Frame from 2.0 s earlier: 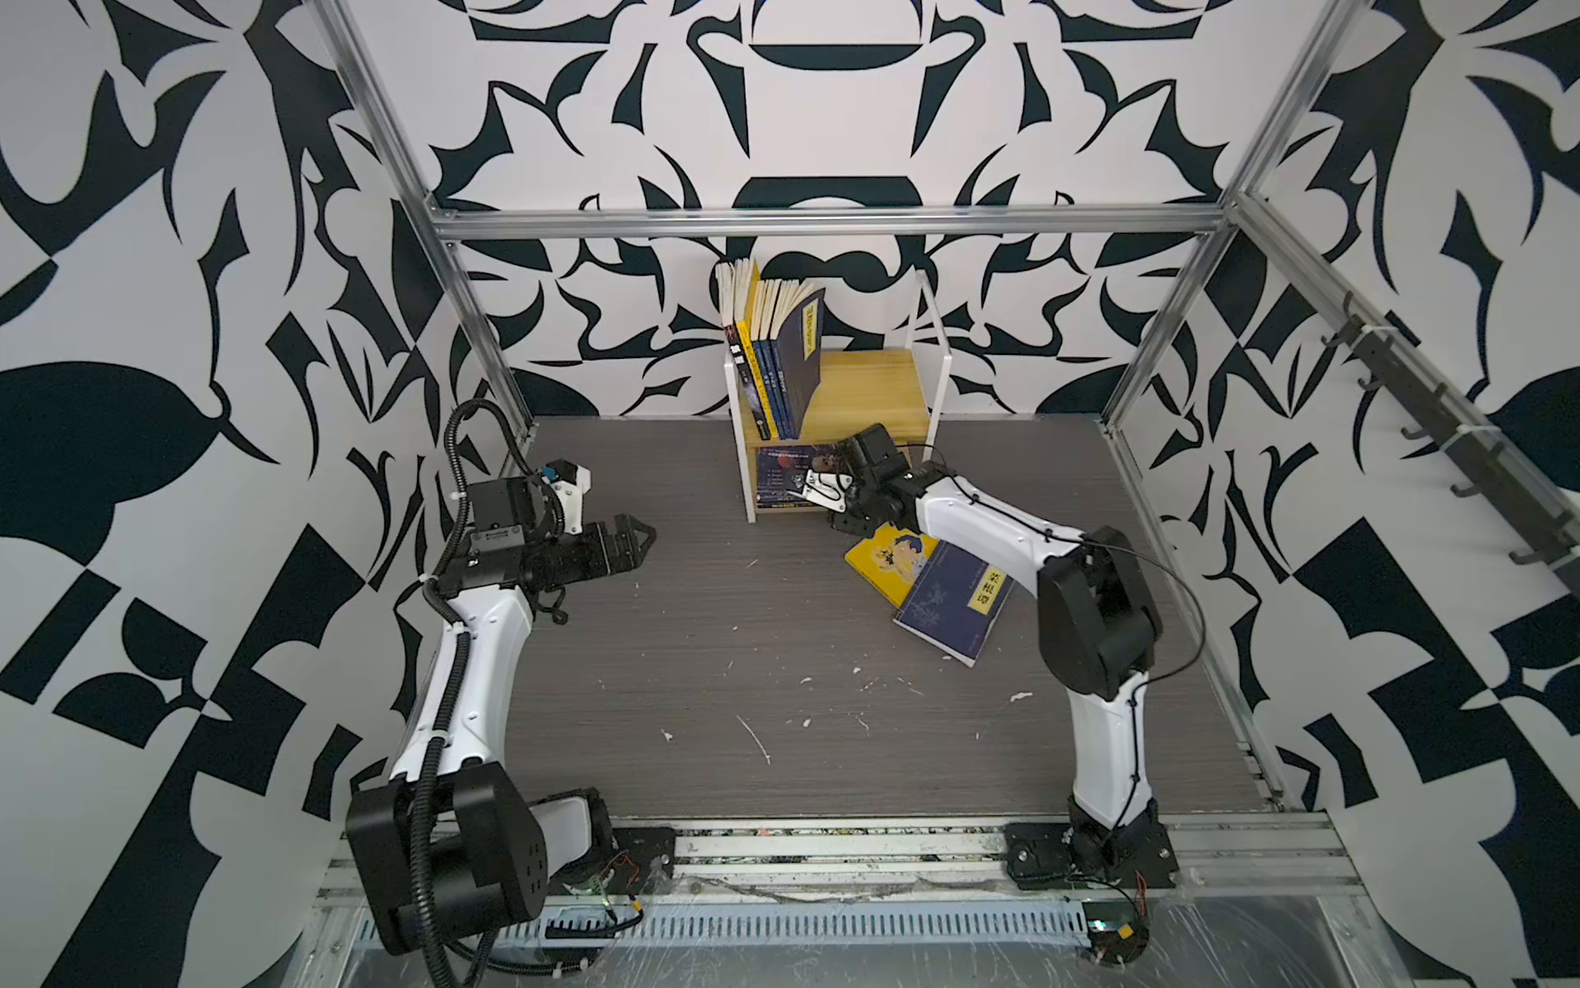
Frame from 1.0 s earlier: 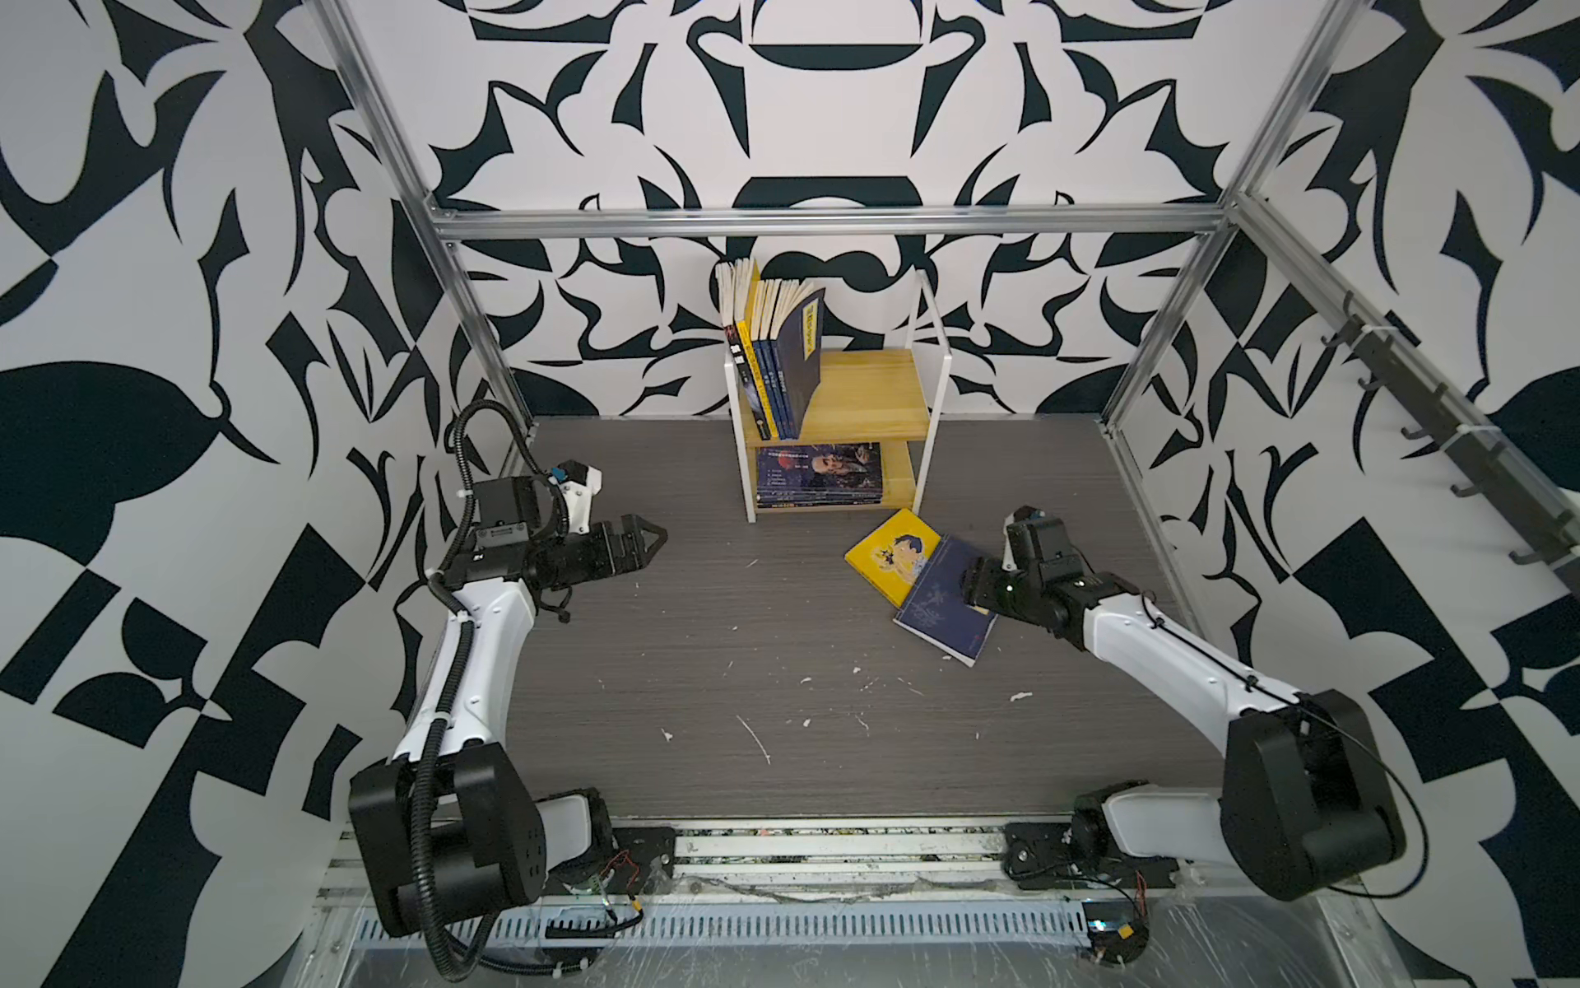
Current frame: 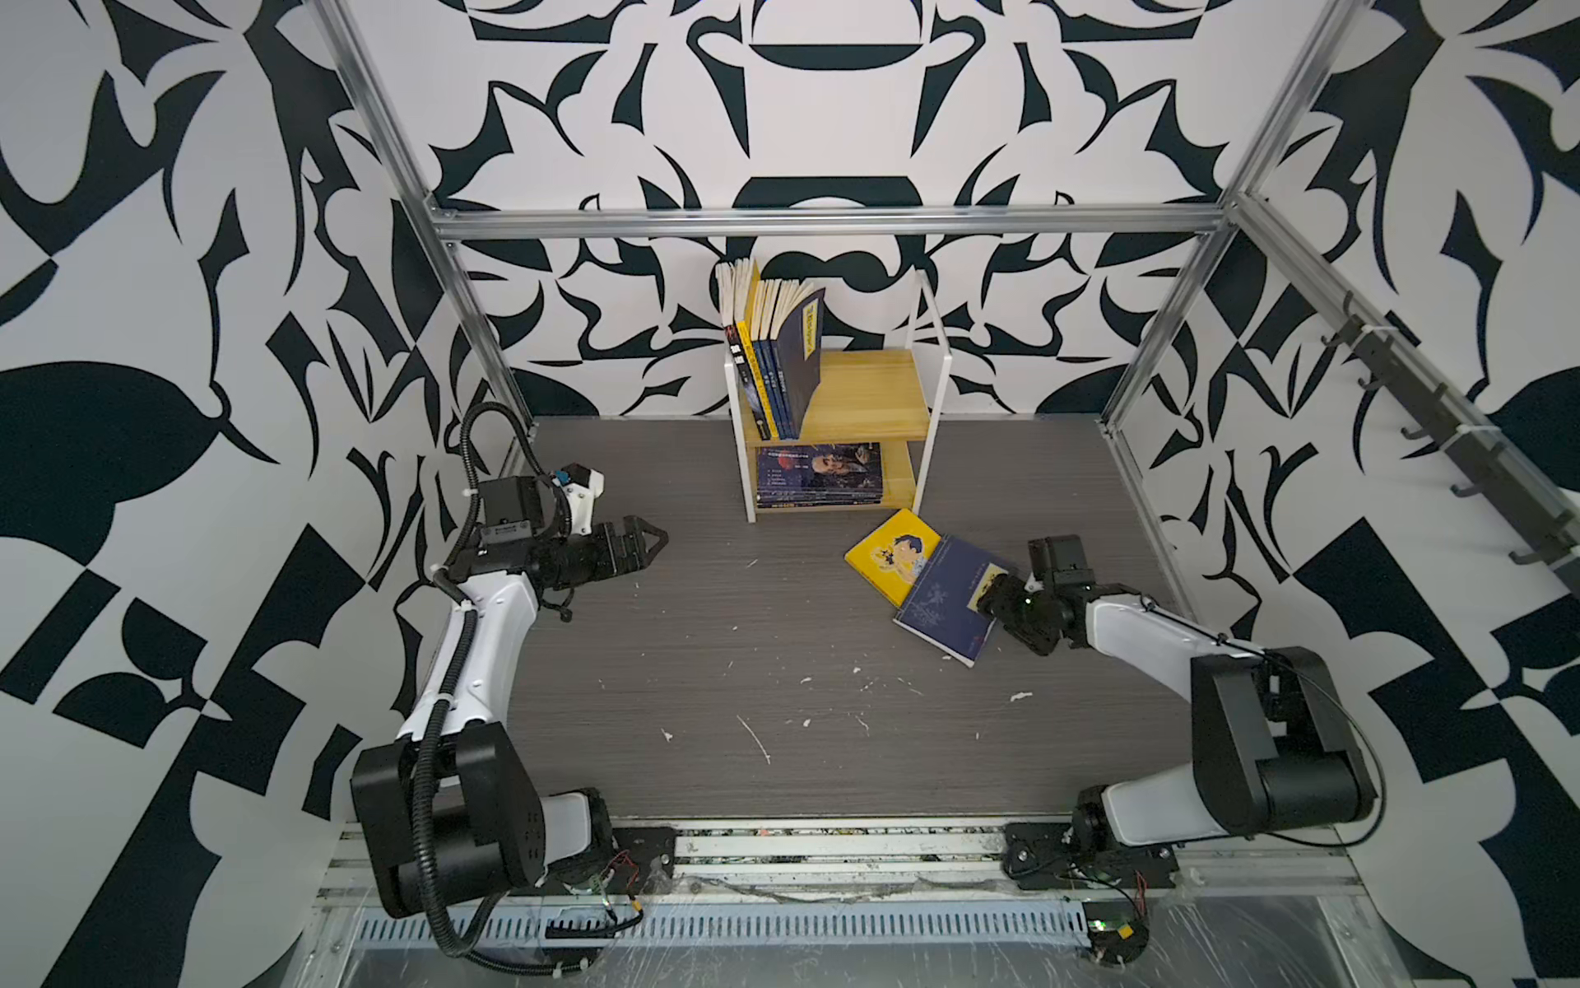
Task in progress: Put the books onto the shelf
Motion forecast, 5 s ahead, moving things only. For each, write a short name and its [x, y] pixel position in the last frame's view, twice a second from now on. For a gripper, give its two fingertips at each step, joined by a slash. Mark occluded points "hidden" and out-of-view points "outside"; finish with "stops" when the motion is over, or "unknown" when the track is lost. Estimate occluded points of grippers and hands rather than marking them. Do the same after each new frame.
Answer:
blue book with yellow label: [953, 598] [953, 598] [955, 594] [934, 590] [871, 597] [797, 620] [769, 619] [753, 613] [713, 575] [676, 536] [669, 526]
robot's left gripper: [616, 552]/[664, 537] [614, 552]/[662, 537] [614, 552]/[662, 537] [617, 526]/[665, 522] [640, 493]/[683, 507] [694, 538]/[725, 558] [723, 559]/[744, 575] [732, 567]/[735, 569] [685, 538]/[689, 538] [638, 506]/[642, 504] [628, 506]/[632, 502]
robot's right gripper: [982, 604]/[1016, 629] [977, 589]/[992, 610] [991, 599]/[992, 599] [984, 573]/[985, 574] [908, 582]/[908, 581] [826, 603]/[827, 603] [787, 593]/[787, 592] [779, 588]/[781, 580] [784, 577]/[806, 551] [722, 602]/[746, 566] [671, 589]/[689, 556]

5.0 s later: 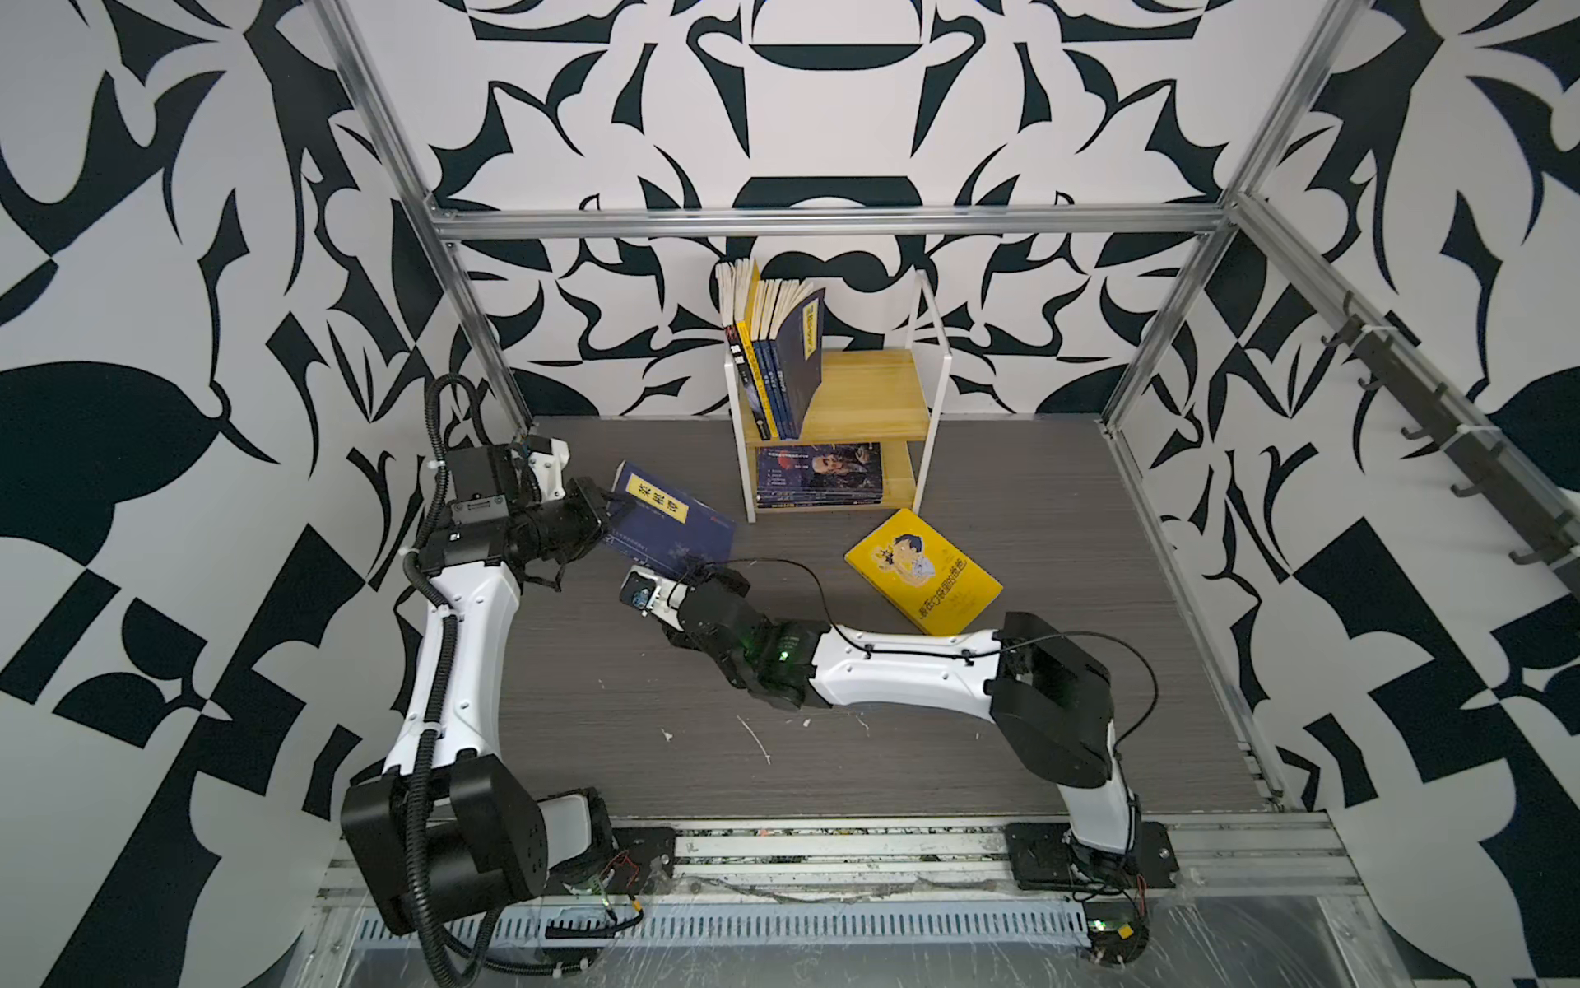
blue book with yellow label: [669, 526] [680, 529] [696, 529] [773, 467] [886, 368] [855, 362] [825, 356] [806, 354] stops
robot's left gripper: [628, 506]/[632, 502] [625, 506]/[631, 500] [608, 516]/[639, 484] [591, 518]/[633, 486] [591, 525]/[634, 495] stops
robot's right gripper: [671, 589]/[689, 556] [687, 552]/[689, 549] [735, 556]/[736, 554] [802, 516]/[804, 514] [888, 417]/[890, 417] [847, 397]/[850, 397] [824, 387]/[826, 386] [795, 398]/[805, 394] [792, 418]/[811, 408] [782, 434]/[801, 418] [788, 451]/[805, 435]

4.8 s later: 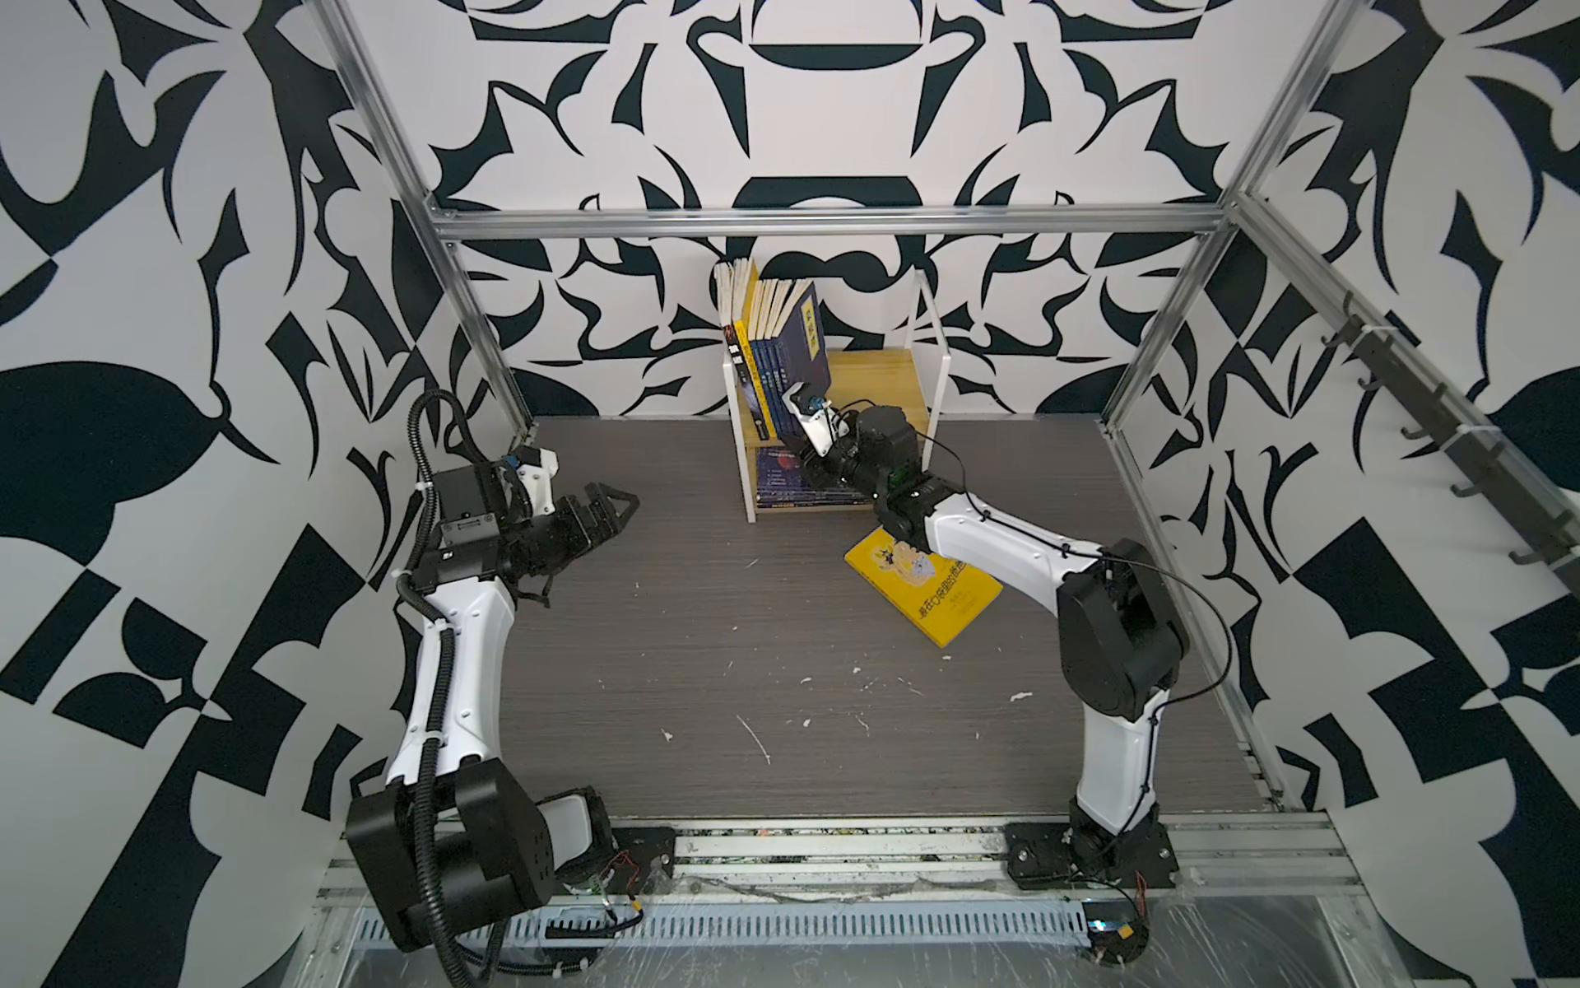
yellow book with cartoon cover: [923, 576] [923, 576] [923, 576] [923, 576] [923, 576] [876, 600] [854, 625] stops
robot's left gripper: [591, 531]/[635, 501] [590, 531]/[634, 501] [591, 532]/[634, 503] [592, 531]/[636, 504] [595, 535]/[640, 511] [629, 541]/[675, 527] [704, 587]/[748, 583] [744, 582]/[790, 582] [784, 594]/[819, 595] [786, 608]/[810, 606] [792, 623]/[805, 618]
robot's right gripper: [777, 435]/[796, 417] [823, 468]/[842, 453] [896, 509]/[924, 499] [945, 541]/[989, 544] [925, 532]/[954, 539] [871, 556]/[894, 560] [876, 568]/[904, 574] [927, 652]/[957, 665] [902, 658]/[927, 672] [897, 620]/[919, 631] [885, 609]/[907, 618]

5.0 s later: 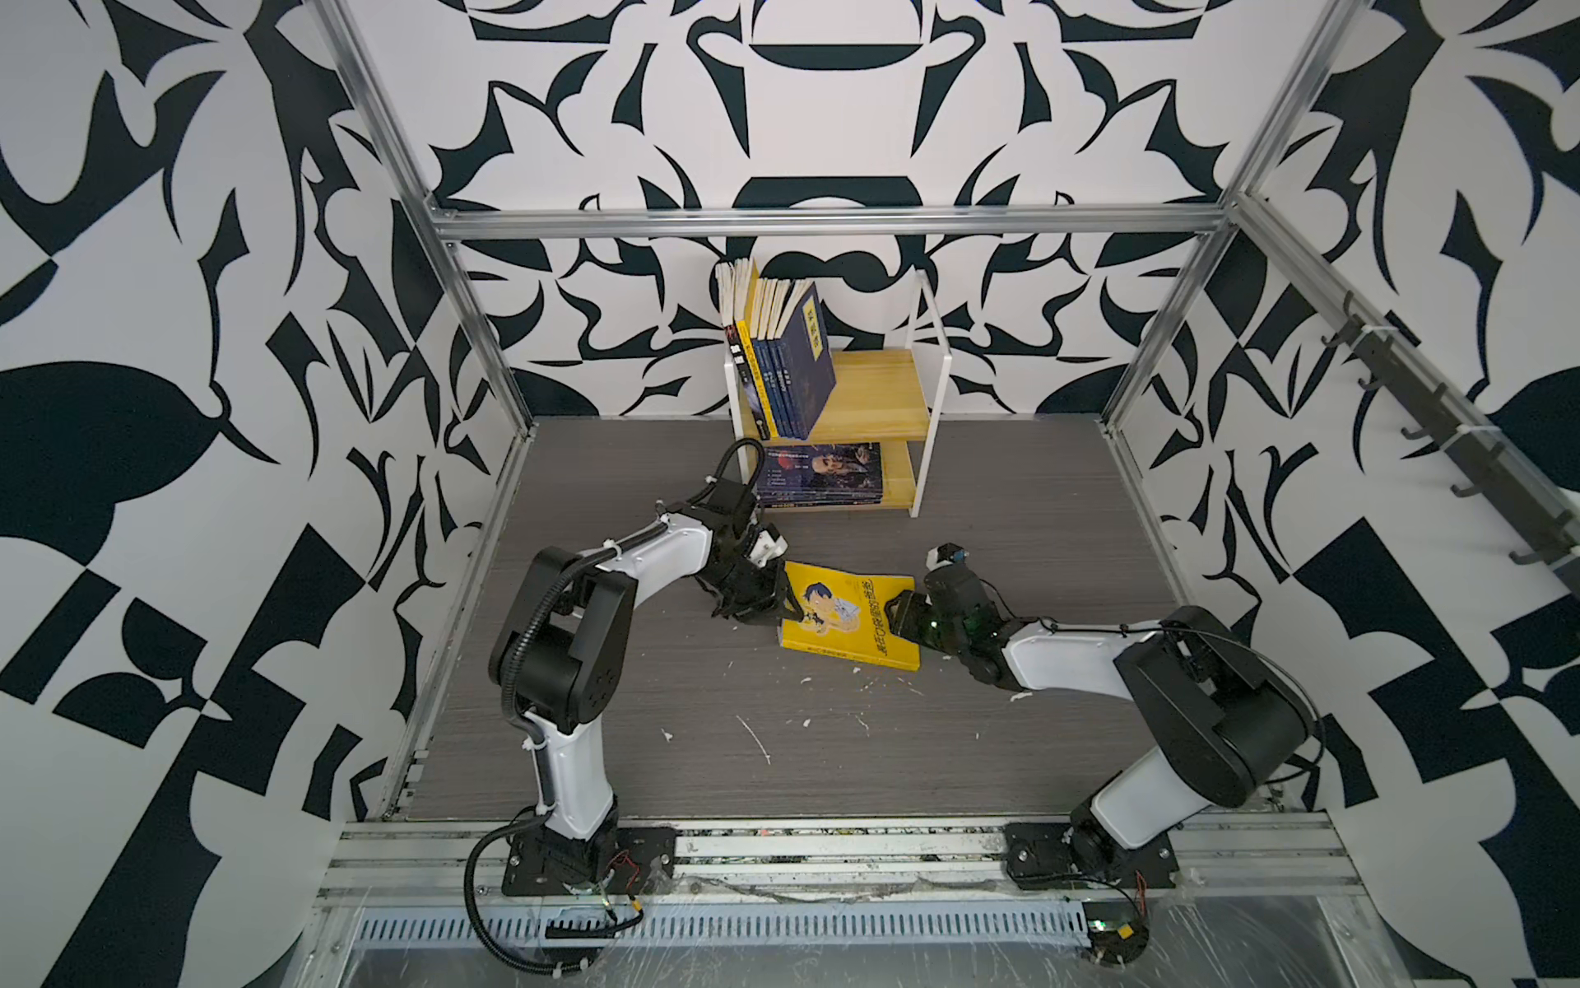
yellow book with cartoon cover: [852, 615] [852, 617] [857, 608] [855, 606] [853, 606] [845, 596] [839, 538] [842, 490] [840, 464] [833, 469] [829, 476]
robot's left gripper: [792, 623]/[805, 618] [798, 616]/[802, 614] [803, 609]/[808, 606] [804, 608]/[808, 605] [802, 606]/[806, 603] [725, 569]/[763, 555] [647, 562]/[695, 546] [622, 554]/[670, 538] stops
robot's right gripper: [885, 609]/[907, 618] [882, 628]/[911, 634] [899, 647]/[932, 628] [854, 689]/[874, 651] [852, 644]/[854, 640] [855, 624]/[855, 622] [850, 559]/[851, 557] [850, 516]/[850, 514] [842, 481]/[842, 479] [833, 490]/[833, 488] [832, 499]/[832, 498]

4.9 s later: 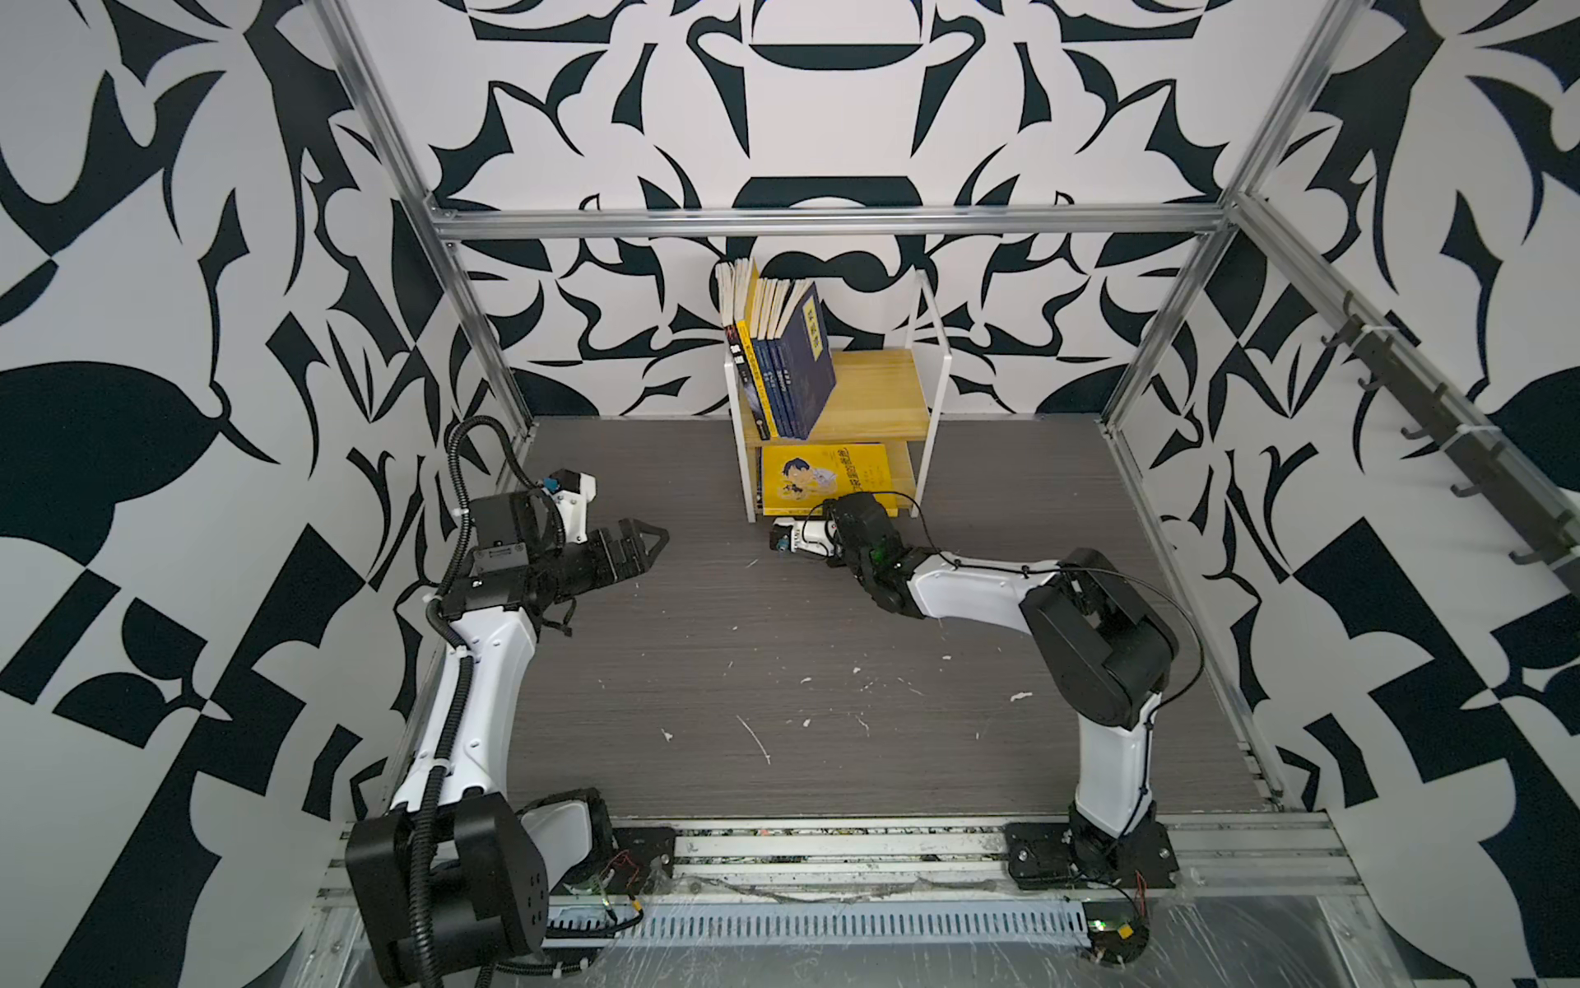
robot's right gripper: [832, 506]/[832, 505] [822, 504]/[823, 484] [842, 528]/[842, 498] [860, 508]/[862, 485] [852, 492]/[854, 472] [830, 502]/[833, 479] [815, 489]/[819, 473] [816, 494]/[820, 471] [841, 489]/[845, 469] stops

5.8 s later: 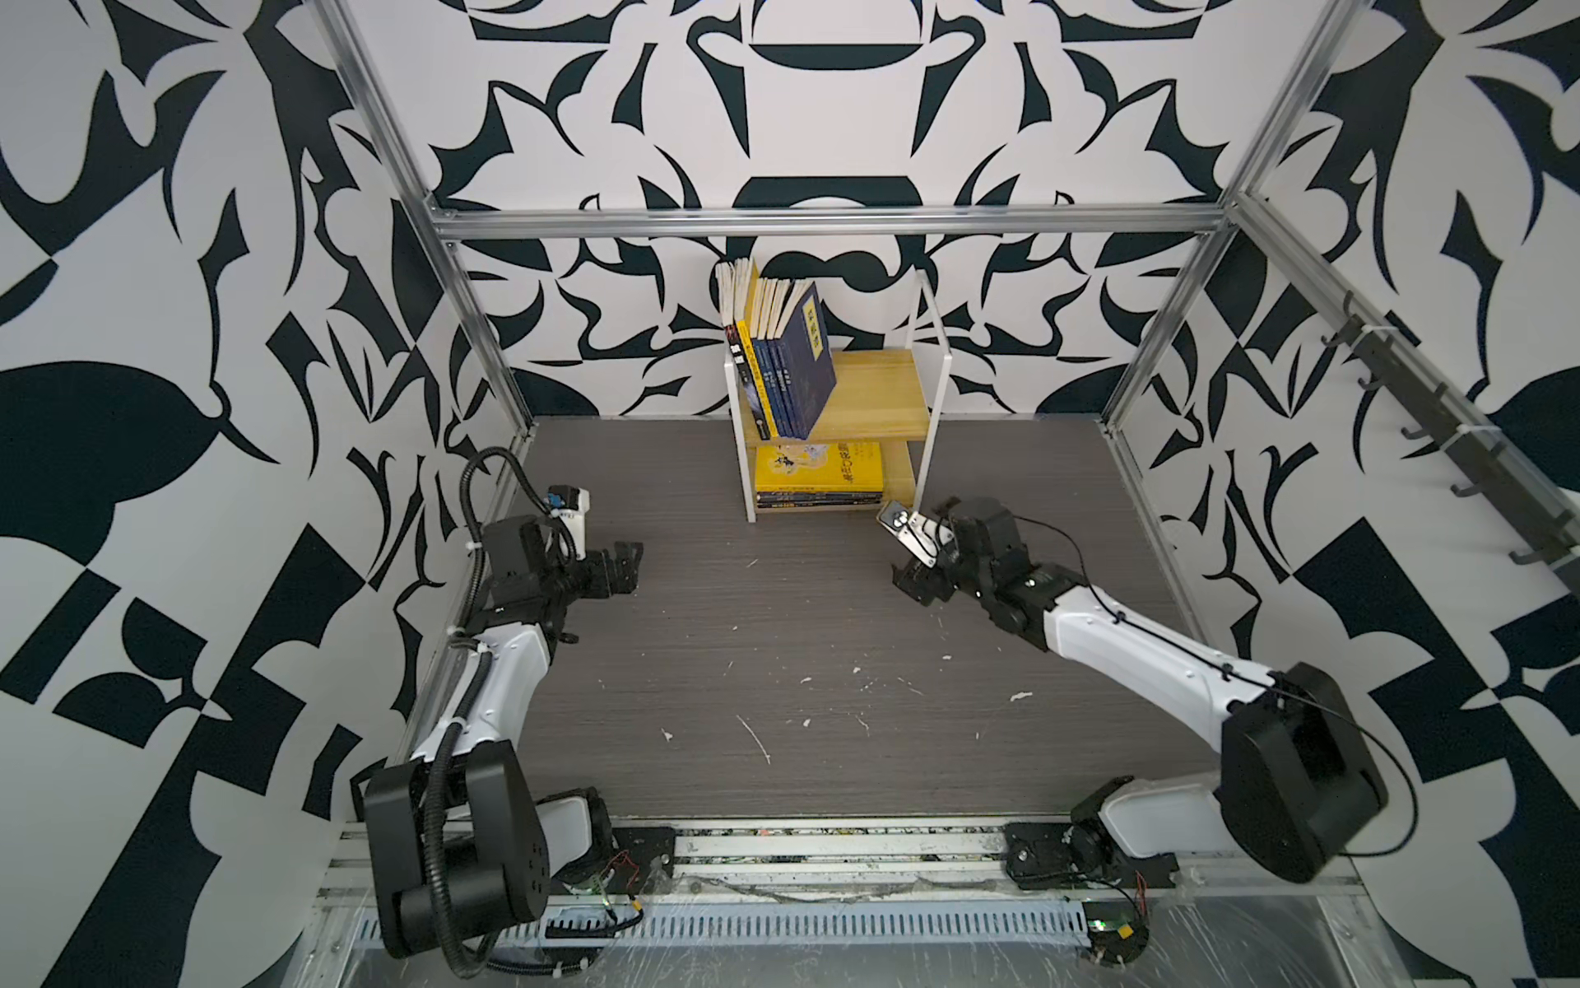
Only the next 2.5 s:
robot's right gripper: [898, 564]/[935, 512] [980, 569]/[1046, 558] [1012, 576]/[1076, 581] stops

